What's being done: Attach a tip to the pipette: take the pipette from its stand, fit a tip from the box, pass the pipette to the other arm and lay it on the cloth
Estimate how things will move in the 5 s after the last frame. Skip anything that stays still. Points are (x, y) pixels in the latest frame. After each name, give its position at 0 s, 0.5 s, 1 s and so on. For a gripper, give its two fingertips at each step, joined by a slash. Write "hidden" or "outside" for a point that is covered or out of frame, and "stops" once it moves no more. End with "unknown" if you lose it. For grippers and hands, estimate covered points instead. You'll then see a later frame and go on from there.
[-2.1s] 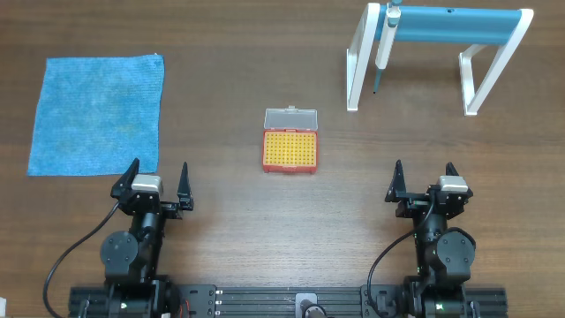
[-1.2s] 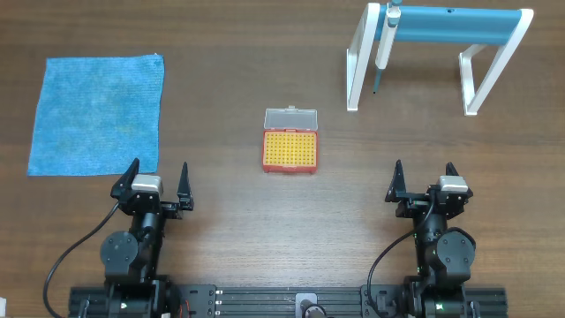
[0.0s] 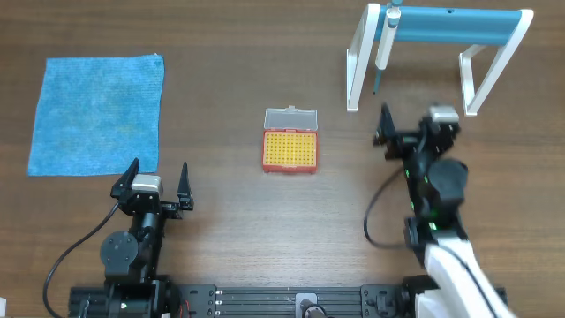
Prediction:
white and blue pipette: (387, 41) (387, 41) (387, 41) (387, 41) (390, 40) (394, 45) (357, 74) (319, 99) (280, 106) stops
robot's right gripper: (385, 104)/(431, 104) (372, 62)/(416, 62) (376, 55)/(419, 56) (376, 47)/(418, 49) (383, 46)/(411, 46) (390, 44)/(395, 44) (393, 46)/(398, 46) (289, 111)/(293, 107) (271, 111)/(274, 107) stops

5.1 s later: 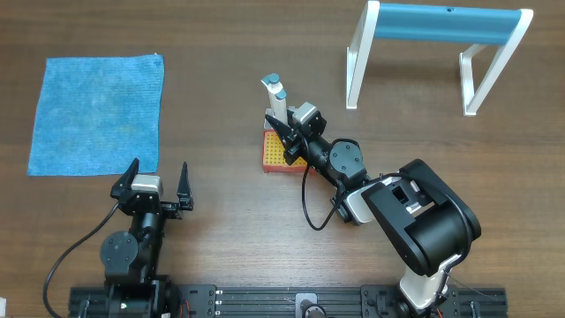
white and blue pipette: (278, 104) (277, 104) (279, 107) (281, 106) (283, 103) (285, 100) (290, 98) (287, 111) (282, 127) (279, 132) (273, 134)
yellow pipette tip: hidden hidden hidden hidden hidden hidden (295, 171) (291, 189) (285, 212) (284, 215) (284, 217)
robot's left gripper: (138, 156)/(182, 160) (138, 156)/(182, 160) (138, 156)/(182, 160) (138, 156)/(182, 160) (138, 156)/(182, 160) (138, 156)/(182, 160) (138, 156)/(182, 160) (186, 161)/(191, 161) (212, 153)/(206, 144) (276, 112)/(273, 113) (284, 118)/(284, 119)
robot's right gripper: (270, 113)/(274, 110) (269, 112)/(272, 109) (272, 118)/(276, 115) (274, 120)/(277, 117) (273, 119)/(276, 116) (277, 102)/(281, 98) (279, 119)/(282, 115) (281, 128)/(284, 127) (269, 145)/(272, 144) (266, 150)/(269, 148) (264, 155)/(266, 154)

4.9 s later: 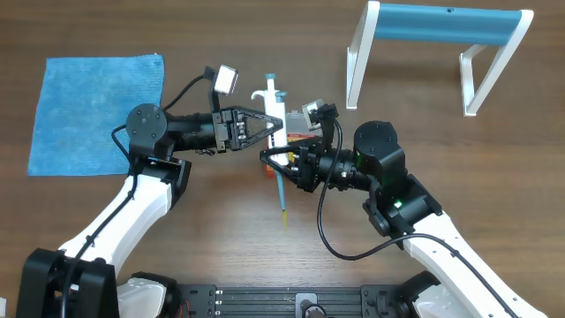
white and blue pipette: (275, 134) (266, 133) (192, 149) (106, 106) (97, 98) (95, 102) (88, 103) stops
yellow pipette tip: (285, 218) (280, 214) (228, 209) hidden hidden hidden hidden (80, 163) stops
robot's left gripper: (284, 118)/(284, 119) (270, 112)/(270, 111) (185, 133)/(187, 129) (69, 78)/(75, 76) (90, 82)/(96, 82) (94, 87)/(100, 87) (36, 52)/(81, 50) (73, 118)/(127, 115) (107, 274)/(155, 261) (82, 227)/(138, 217) (130, 151)/(176, 152)
robot's right gripper: (263, 155)/(266, 153) (267, 163)/(284, 156) (313, 132)/(329, 131) (321, 135)/(341, 142) (325, 130)/(345, 140) (327, 127)/(347, 140) (328, 127)/(348, 139) (377, 140)/(417, 137) (400, 191)/(444, 188) (401, 211)/(443, 208) (401, 211)/(444, 209)

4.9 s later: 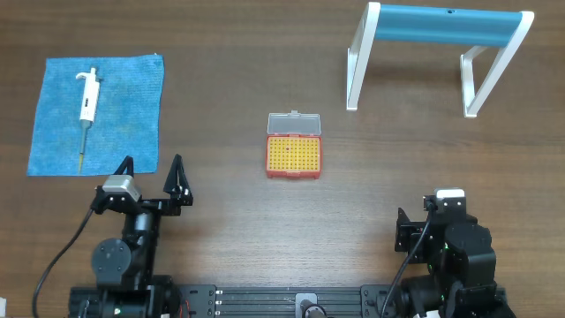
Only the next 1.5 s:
robot's left gripper: (129, 153)/(174, 153) (142, 157)/(186, 159) stops
robot's right gripper: (401, 211)/(444, 209) (401, 211)/(444, 209) (401, 211)/(444, 209) (393, 158)/(435, 152)

